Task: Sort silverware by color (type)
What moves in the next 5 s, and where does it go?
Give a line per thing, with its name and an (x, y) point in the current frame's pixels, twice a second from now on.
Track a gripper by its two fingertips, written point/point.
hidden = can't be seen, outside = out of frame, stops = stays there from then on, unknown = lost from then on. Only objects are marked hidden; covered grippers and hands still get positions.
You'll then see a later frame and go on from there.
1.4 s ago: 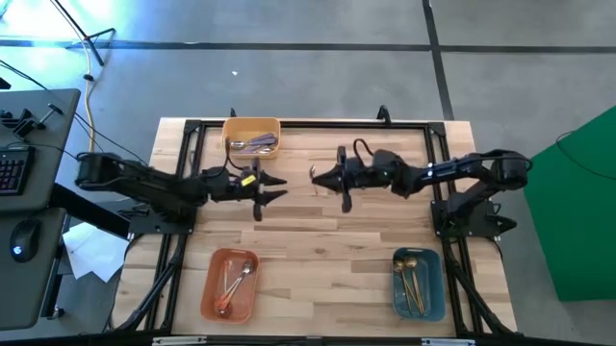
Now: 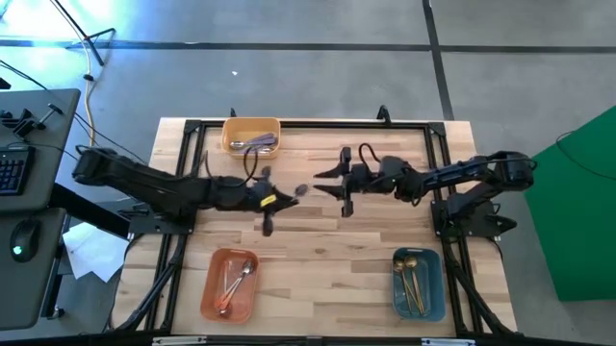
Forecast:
spoon with pink handle: (292, 201) (262, 237) (247, 268) (238, 280) (236, 285) stops
robot's left gripper: (300, 201)/(300, 202) (263, 242)/(263, 242) (237, 287)/(237, 287) (230, 281)/(230, 281) (230, 278)/(230, 278) (227, 278)/(231, 284) (262, 224)/(262, 224) (294, 206)/(294, 206) (290, 192)/(290, 192) (267, 181)/(267, 181) (250, 176)/(250, 176)
robot's right gripper: (314, 185)/(314, 177) (322, 172)/(322, 171) (322, 183)/(322, 183) (323, 188)/(323, 188) (324, 187)/(324, 187) (324, 185)/(324, 185) (335, 181)/(335, 181) (358, 179)/(358, 179) (373, 175)/(373, 175) (378, 175)/(378, 175) (385, 173)/(385, 173)

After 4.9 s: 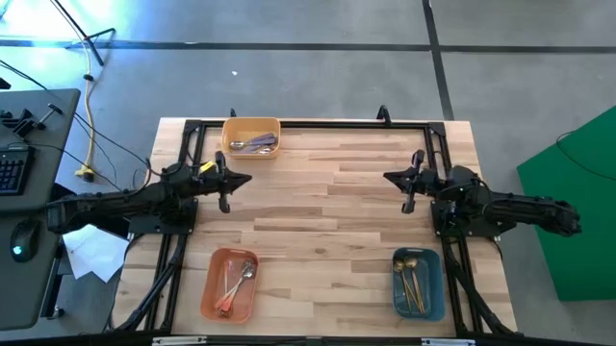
robot's left gripper: (252, 177)/(252, 177) (243, 175)/(243, 175) (241, 174)/(241, 174) (240, 169)/(240, 169) stops

